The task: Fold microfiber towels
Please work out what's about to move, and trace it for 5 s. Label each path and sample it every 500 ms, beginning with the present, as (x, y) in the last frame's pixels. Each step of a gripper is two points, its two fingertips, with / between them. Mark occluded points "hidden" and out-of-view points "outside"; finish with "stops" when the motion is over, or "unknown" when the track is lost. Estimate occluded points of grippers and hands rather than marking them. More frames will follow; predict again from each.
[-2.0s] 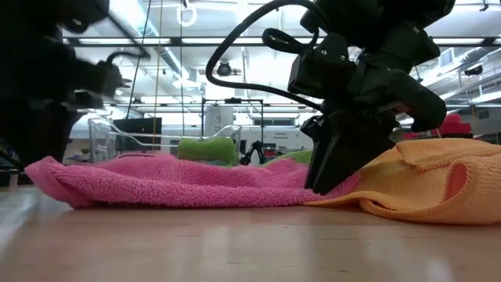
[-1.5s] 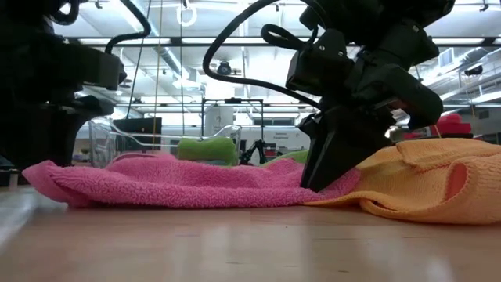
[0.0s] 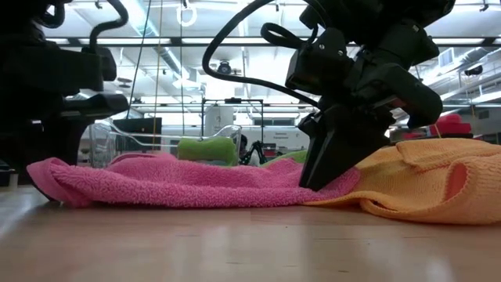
pink microfiber towel: (192, 183) (193, 182) (195, 182) (186, 183) (169, 184) (153, 186) stops
robot's left gripper: (76, 200)/(64, 205) (101, 192)/(78, 202) (82, 205)/(75, 207) (41, 181)/(40, 181) (29, 180)/(27, 180) (28, 175)/outside outside outside outside outside outside
robot's right gripper: (311, 188)/(303, 187) (307, 185)/(299, 185) (306, 185)/(298, 184) (309, 186)/(301, 186) (306, 177)/(298, 178) (287, 149)/(282, 152) (253, 139)/(250, 142) (256, 199)/(252, 197) stops

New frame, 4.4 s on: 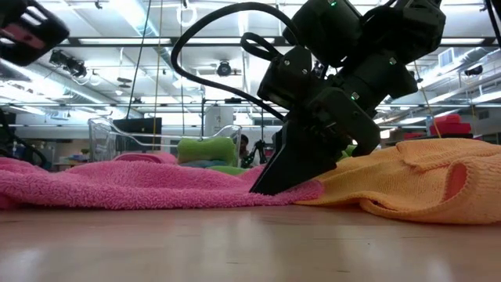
pink microfiber towel: (151, 186) (151, 186) (149, 186) (147, 187) (145, 187) (134, 179) (131, 178) (134, 181) stops

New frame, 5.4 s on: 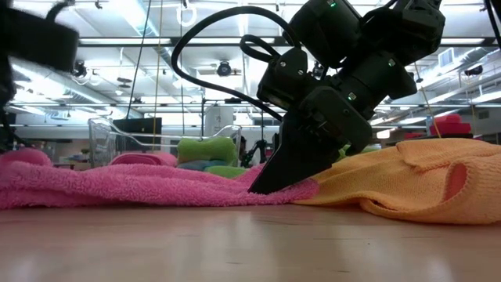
pink microfiber towel: (137, 185) (127, 181) (126, 187) (125, 191) (125, 191) (125, 191) (125, 192) (125, 193) (126, 192) stops
robot's left gripper: outside outside outside outside outside outside outside outside outside (39, 164)/(35, 166) (22, 168)/(17, 170)
robot's right gripper: (250, 197)/(250, 196) (250, 197)/(250, 196) (250, 197)/(250, 196) (250, 197)/(250, 196) (250, 197)/(250, 196) (250, 197)/(250, 196) (250, 197)/(250, 196) (250, 197)/(250, 196) (250, 197)/(250, 196) (251, 183)/(250, 184) (251, 183)/(250, 183)

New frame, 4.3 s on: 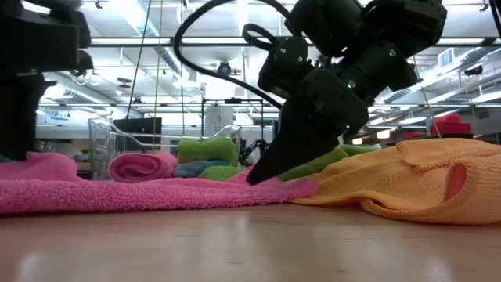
robot's left gripper: (29, 159)/(25, 160) (25, 171)/(22, 172) (26, 170)/(23, 171) (27, 184)/(22, 186) (35, 179)/(14, 191) (23, 156)/outside (57, 173)/(36, 182) (64, 175)/(46, 183) stops
robot's right gripper: (248, 181)/(248, 181) (251, 183)/(251, 184) (251, 183)/(250, 183) (252, 184)/(252, 184) (252, 184)/(252, 184) (251, 183)/(251, 183) (250, 160)/(250, 159) (247, 167)/(251, 163) (243, 181)/(247, 177) (240, 179)/(241, 177) (241, 170)/(242, 169)

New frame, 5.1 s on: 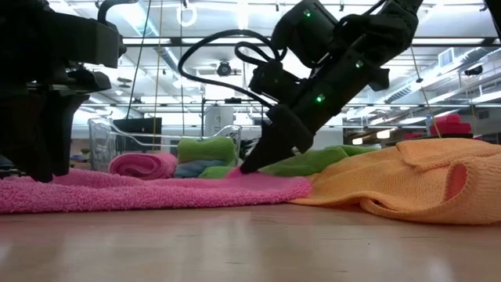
pink microfiber towel: (131, 191) (132, 191) (134, 192) (132, 194) (128, 195) (127, 195) (127, 195) (127, 195) (127, 195) (127, 195) (115, 198)
robot's left gripper: (63, 176)/(47, 183) (62, 176)/(48, 182) (55, 179)/(40, 184) (11, 196)/outside outside outside outside outside outside outside outside
robot's right gripper: (241, 170)/(242, 169) (244, 173)/(245, 173) (253, 157)/(253, 157) (256, 173)/(257, 172) (256, 172)/(258, 168) (251, 126)/(252, 127) (247, 107)/(247, 110) (247, 99)/(247, 104) (249, 96)/(249, 101) (248, 94)/(247, 100) (249, 89)/(248, 95)

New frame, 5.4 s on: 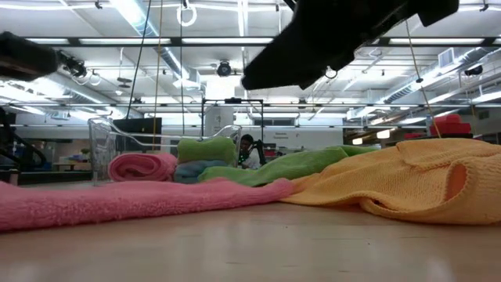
pink microfiber towel: (106, 200) (100, 201) (94, 203) (83, 203) (67, 203) (70, 203) (64, 204) stops
robot's right gripper: (247, 77)/(244, 86) (202, 116)/(207, 125) (81, 82)/(106, 95) (59, 17)/(98, 50) (57, 1)/(102, 45) (59, 5)/(103, 48) (59, 4)/(103, 47) outside/(94, 32) outside outside outside/(116, 37)

